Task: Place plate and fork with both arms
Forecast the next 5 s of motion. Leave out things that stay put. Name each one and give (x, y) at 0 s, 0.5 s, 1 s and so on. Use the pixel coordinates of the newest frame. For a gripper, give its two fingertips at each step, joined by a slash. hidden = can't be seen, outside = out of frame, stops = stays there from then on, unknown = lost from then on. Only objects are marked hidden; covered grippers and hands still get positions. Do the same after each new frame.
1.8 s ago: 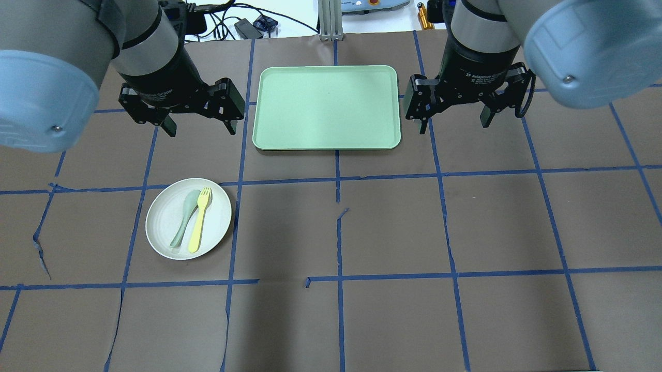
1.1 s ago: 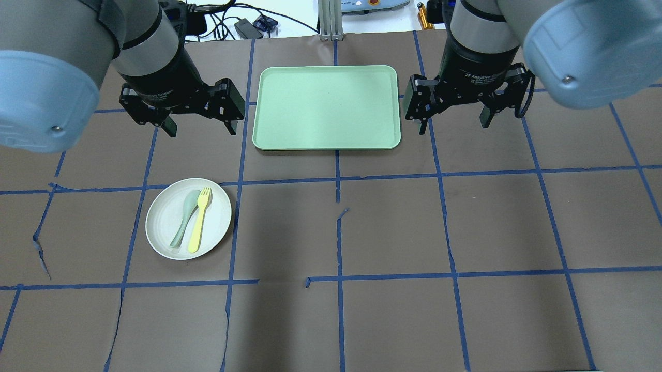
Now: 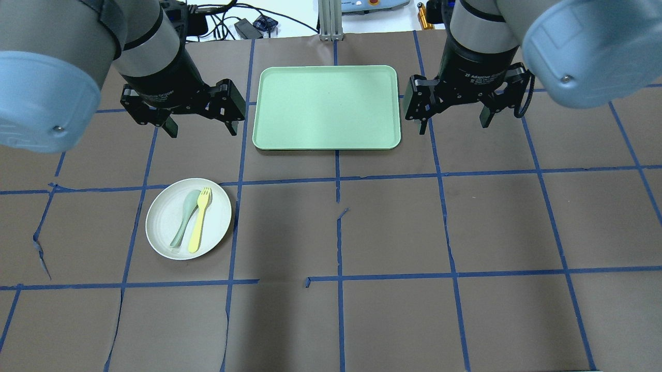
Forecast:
white round plate: (188, 218) (188, 218) (188, 218) (188, 218) (188, 218) (188, 218) (191, 214) (209, 174) (232, 137) (273, 119) (313, 101)
yellow plastic fork: (200, 219) (200, 219) (200, 219) (200, 219) (200, 219) (200, 219) (201, 213) (219, 174) (243, 138) (281, 121) (319, 104)
pale green spoon: (185, 218) (185, 218) (185, 218) (185, 218) (185, 218) (185, 218) (187, 216) (204, 179) (228, 143) (267, 125) (307, 107)
robot's left gripper: (178, 133)/(233, 130) (177, 133)/(232, 131) (152, 144)/(202, 140) (120, 190)/(160, 184) (138, 214)/(166, 209) (143, 219)/(165, 215) (153, 217)/(155, 217) (156, 190)/(158, 190) (195, 134)/(197, 134) (261, 96)/(262, 96) (286, 99)/(288, 99)

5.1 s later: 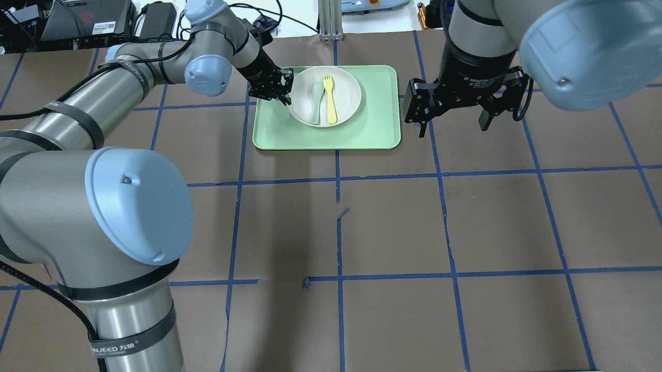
robot's left gripper: (286, 102)/(288, 101) (269, 110)/(282, 106) (214, 100)/(253, 92) (188, 115)/(237, 110) (189, 147)/(242, 144) stops
robot's right gripper: (423, 132)/(480, 126) (423, 132)/(480, 126) (423, 131)/(480, 126) (423, 130)/(480, 125) (422, 129)/(479, 123) (410, 115)/(464, 111) (350, 99)/(392, 94) (324, 94)/(358, 89) (321, 105)/(346, 101) (322, 111)/(339, 109) (322, 114)/(335, 113)

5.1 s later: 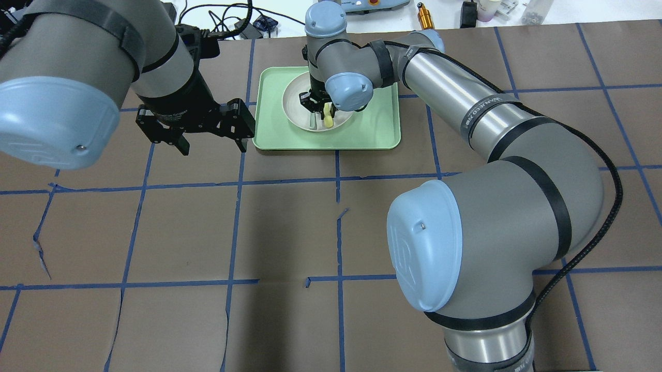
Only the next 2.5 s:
yellow plastic fork: (326, 103) (330, 95) (350, 99) (372, 105) (379, 110) (379, 111)
robot's right gripper: (324, 115)/(334, 114) (327, 107)/(335, 106) (365, 96)/(374, 95) (377, 115)/(386, 115) (373, 117)/(391, 116) (381, 96)/(423, 93)

